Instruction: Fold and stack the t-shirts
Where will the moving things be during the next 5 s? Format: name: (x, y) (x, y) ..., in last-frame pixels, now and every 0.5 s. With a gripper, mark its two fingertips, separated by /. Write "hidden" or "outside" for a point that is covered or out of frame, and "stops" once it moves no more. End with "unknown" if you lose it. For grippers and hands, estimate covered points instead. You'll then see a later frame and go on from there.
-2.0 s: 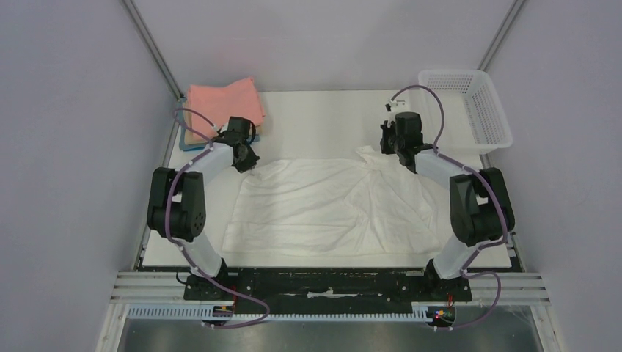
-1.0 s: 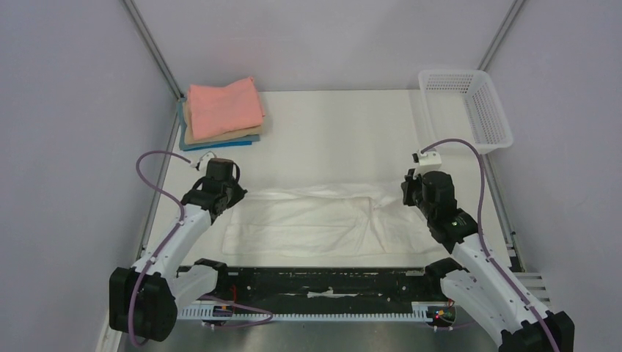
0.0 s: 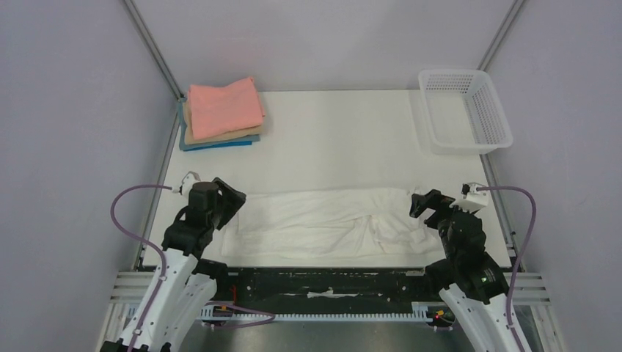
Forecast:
white t-shirt: (328, 229) (329, 226) (330, 223) (330, 222) (328, 216) (325, 211) (330, 194) (330, 190) stops
robot's left gripper: (230, 211)/(244, 195) (263, 216)/(282, 205) (253, 217)/(272, 205) (248, 219)/(267, 207) (247, 220)/(266, 208) (250, 222)/(269, 208) (282, 234)/(300, 221) (325, 237)/(345, 227) (328, 232)/(351, 227) (286, 248)/(310, 248) (300, 262)/(310, 263)
robot's right gripper: (412, 194)/(440, 202) (382, 206)/(408, 208) (417, 198)/(443, 209) (433, 177)/(461, 189) (376, 184)/(400, 184) (378, 173)/(402, 177) (343, 114)/(360, 120) (306, 99)/(319, 105) (305, 100)/(323, 105) (348, 162)/(373, 158) (351, 223)/(372, 213)

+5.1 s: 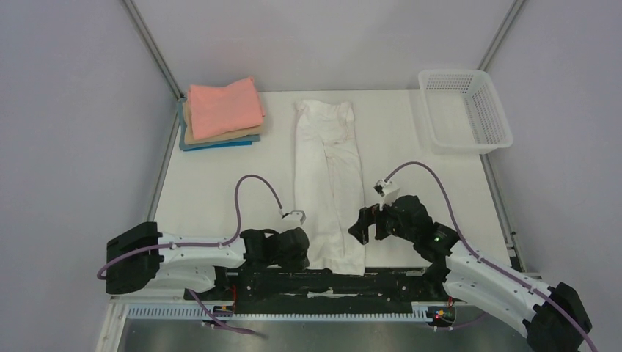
white t-shirt: (329, 187) (328, 188) (327, 182) (327, 169) (327, 161) (327, 157) (328, 156) (328, 156) (328, 156) (328, 154) (331, 159)
robot's left gripper: (304, 263)/(308, 263) (303, 265)/(303, 265) (303, 266)/(303, 266) (311, 246)/(311, 246) (307, 191)/(307, 191) (308, 163)/(308, 163) (291, 165)/(308, 158) (281, 170)/(300, 162) (286, 209)/(301, 204) (301, 205)/(306, 203) (304, 201)/(304, 201)
robot's right gripper: (349, 231)/(369, 220) (353, 277)/(366, 262) (358, 272)/(361, 269) (355, 248)/(356, 248) (351, 193)/(352, 193) (352, 164)/(353, 164) (341, 159)/(363, 154) (345, 165)/(368, 159) (355, 197)/(375, 195) (357, 199)/(369, 200) (359, 201)/(359, 201)

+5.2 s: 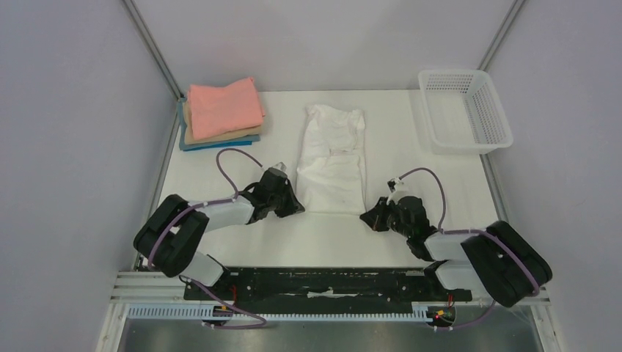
white t-shirt: (332, 161) (329, 185) (327, 177) (327, 165) (329, 154) (328, 149) (326, 146) (326, 145) (325, 156) (323, 184) (322, 200)
robot's left gripper: (303, 210)/(303, 210) (298, 249)/(298, 249) (306, 216)/(306, 216) (297, 163)/(297, 163) (298, 130)/(298, 130) (305, 122)/(305, 122) (297, 123)/(311, 117) (303, 137)/(319, 132) (304, 162)/(319, 157) (307, 211)/(324, 209) (280, 208)/(302, 204)
robot's right gripper: (360, 216)/(360, 216) (353, 229)/(353, 229) (360, 224)/(360, 223) (360, 171)/(360, 170) (362, 133)/(362, 133) (360, 127)/(361, 127) (348, 123)/(366, 125) (331, 135)/(347, 137) (334, 161)/(349, 165) (343, 205)/(361, 206) (362, 201)/(385, 203)

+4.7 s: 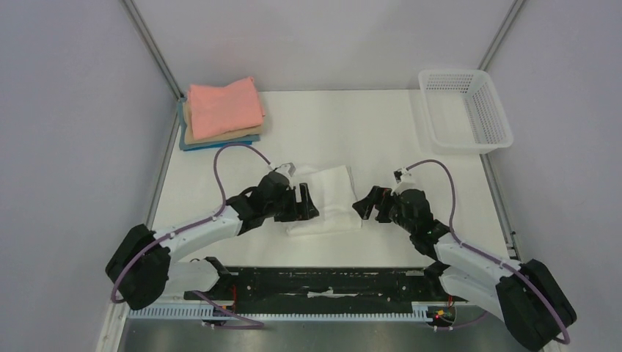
white t-shirt: (322, 200) (322, 200) (329, 199) (322, 182) (300, 145) (276, 113) (261, 88) (247, 87) (233, 94) (227, 101) (226, 101)
robot's left gripper: (297, 214)/(317, 213) (272, 211)/(294, 205) (302, 197)/(308, 196) (299, 174)/(299, 174) (282, 127)/(282, 127) (265, 97)/(265, 97) (256, 70)/(256, 70) (229, 69)/(229, 69) (215, 78)/(215, 78) (194, 85)/(212, 84) (203, 94)/(225, 89)
robot's right gripper: (354, 205)/(374, 205) (365, 206)/(389, 207) (367, 208)/(392, 208) (370, 207)/(396, 207) (377, 202)/(403, 203) (382, 201)/(409, 202) (382, 202)/(409, 203) (382, 204)/(409, 205) (383, 206)/(410, 207) (382, 205)/(409, 206) (380, 201)/(407, 203)

